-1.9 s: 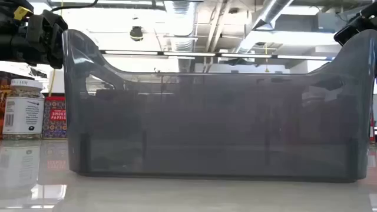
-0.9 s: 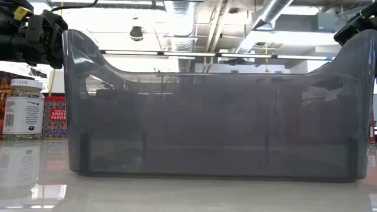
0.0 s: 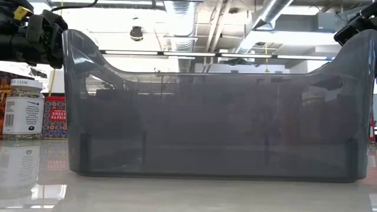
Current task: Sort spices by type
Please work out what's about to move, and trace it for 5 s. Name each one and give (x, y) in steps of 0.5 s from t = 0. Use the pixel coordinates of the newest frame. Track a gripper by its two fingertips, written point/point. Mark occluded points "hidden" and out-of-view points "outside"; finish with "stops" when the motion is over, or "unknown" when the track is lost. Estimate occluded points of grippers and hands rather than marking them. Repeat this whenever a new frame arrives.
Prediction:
red and blue smoked paprika tin: (57, 118) (57, 118) (57, 118) (57, 118) (57, 118) (57, 118) (61, 111) (88, 83) (147, 54) (177, 61) hidden
robot's left gripper: (106, 71)/(99, 61) (106, 65)/(102, 50) (123, 66)/(121, 55) (108, 89)/(104, 81) (81, 108)/(64, 107) (67, 121)/(50, 122) (65, 121)/(52, 121) (90, 86)/(82, 84) (145, 57)/(146, 54) (179, 67)/(178, 66) (185, 81)/(183, 81)

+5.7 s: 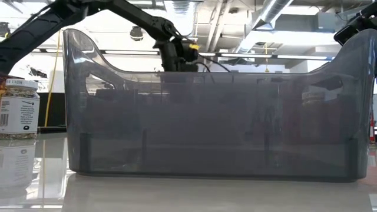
robot's left gripper: (184, 106)/(181, 106) (181, 114)/(180, 115) (185, 113)/(184, 114) (185, 113)/(184, 114) (181, 115)/(180, 116) (180, 115)/(179, 116) (179, 115)/(178, 116) (178, 115)/(177, 117) (178, 114)/(177, 117) (182, 99)/(185, 101) (173, 88)/(176, 87)

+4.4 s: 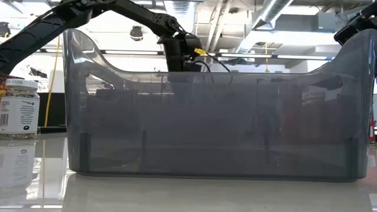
robot's left gripper: (183, 101)/(185, 103) (173, 90)/(176, 90) (173, 61)/(177, 56) (139, 60)/(144, 50) (115, 81)/(113, 73) (118, 77)/(115, 67) (118, 71)/(114, 59) stops
robot's right gripper: (335, 80)/(310, 91) (335, 80)/(310, 91) (335, 80)/(310, 91) (326, 69)/(305, 84) (300, 15)/(289, 36) (270, 44)/(282, 55) (292, 80)/(306, 80) (299, 96)/(309, 95) (299, 109)/(306, 108) (298, 106)/(299, 106) (288, 80)/(288, 80)

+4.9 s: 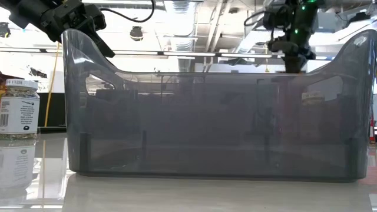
orange and brown spice tin: (291, 93) (258, 58) (232, 68) hidden hidden hidden hidden hidden hidden hidden hidden
robot's right gripper: (290, 85)/(290, 85) (258, 42)/(258, 42) (224, 50)/(224, 51) (218, 93)/(218, 93) (217, 97)/(217, 97) (219, 97)/(219, 97) (218, 88)/(219, 88) (222, 46)/(227, 51) (248, 31)/(254, 36) (278, 46)/(287, 51) (313, 39)/(321, 42)

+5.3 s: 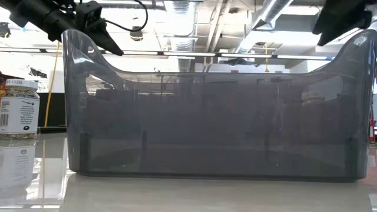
robot's left gripper: (118, 74)/(124, 55) (109, 73)/(126, 60) (68, 73)/(96, 68) (70, 73)/(96, 67) (73, 72)/(97, 67) (73, 73)/(96, 68) (74, 73)/(96, 68) (77, 72)/(94, 69) (84, 71)/(101, 65) (87, 70)/(107, 62) (88, 71)/(109, 63)
robot's right gripper: (318, 39)/(322, 49) (326, 44)/(324, 57) (327, 43)/(324, 55) (328, 43)/(325, 56) (320, 45)/(324, 63) (317, 47)/(326, 68) (335, 63)/(352, 85) (355, 22)/(360, 50) outside outside outside

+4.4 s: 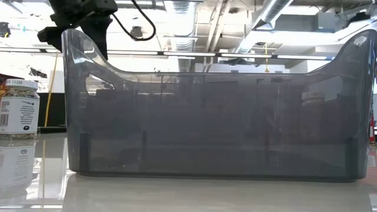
white-lidded bagel seasoning jar: hidden hidden hidden hidden hidden hidden (320, 11) (252, 16) (248, 47) (239, 74) (241, 84)
robot's left gripper: (87, 70)/(107, 62) (88, 70)/(109, 62) (90, 77)/(112, 71) (91, 77)/(113, 70) (92, 77)/(113, 70) (95, 68)/(109, 60) (73, 48)/(71, 31) (52, 38)/(37, 11) (43, 35)/(23, 4) stops
robot's right gripper: outside outside outside outside outside outside outside outside/(256, 10) (259, 50)/(248, 61) (253, 74)/(242, 80) (250, 85)/(242, 90)

